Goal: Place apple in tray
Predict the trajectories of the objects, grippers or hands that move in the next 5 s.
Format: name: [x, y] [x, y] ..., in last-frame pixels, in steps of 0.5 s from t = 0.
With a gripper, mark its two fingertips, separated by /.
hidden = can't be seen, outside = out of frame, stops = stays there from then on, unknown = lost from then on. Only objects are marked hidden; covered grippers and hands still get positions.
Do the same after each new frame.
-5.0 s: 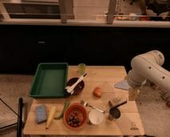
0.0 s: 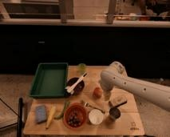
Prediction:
red apple: [97, 92] [97, 92] [97, 92] [97, 92] [97, 92] [97, 92] [98, 91] [98, 89] [98, 87] [98, 86] [98, 84]
robot's right gripper: [107, 100]/[101, 83] [106, 100]/[101, 84] [105, 100]/[101, 84] [105, 101]/[101, 85] [106, 101]/[101, 86] [105, 101]/[100, 85] [103, 99]/[98, 86] [101, 95]/[99, 90] [100, 92]/[100, 91] [100, 89]/[100, 88] [100, 85]/[100, 84]

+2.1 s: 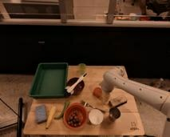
red apple: [97, 92] [97, 92] [98, 91] [98, 89] [98, 87] [98, 85] [97, 84] [93, 84] [89, 83] [84, 83] [80, 83]
robot's right gripper: [106, 102]/[101, 86] [104, 100]/[100, 85] [102, 99]/[98, 86] [100, 94]/[99, 91] [100, 92]/[100, 91] [100, 88]/[100, 87] [100, 84]/[100, 83] [97, 82]/[97, 81] [95, 80]/[94, 79] [90, 80]/[90, 79] [85, 79]/[85, 78]

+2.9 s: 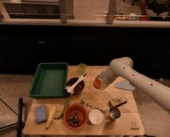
red apple: [98, 84] [94, 84] [89, 83] [85, 83] [81, 83] [77, 83] [73, 83] [69, 83] [64, 83] [60, 83] [56, 83]
robot's right gripper: [100, 85]/[100, 84] [99, 82]/[99, 81] [96, 80]/[95, 79] [91, 80]/[90, 79] [85, 79]/[85, 78] [81, 80]/[80, 79] [77, 80]/[76, 79] [72, 80]/[71, 79] [66, 80]/[65, 79] [62, 81]/[61, 81] [59, 83]/[58, 83]

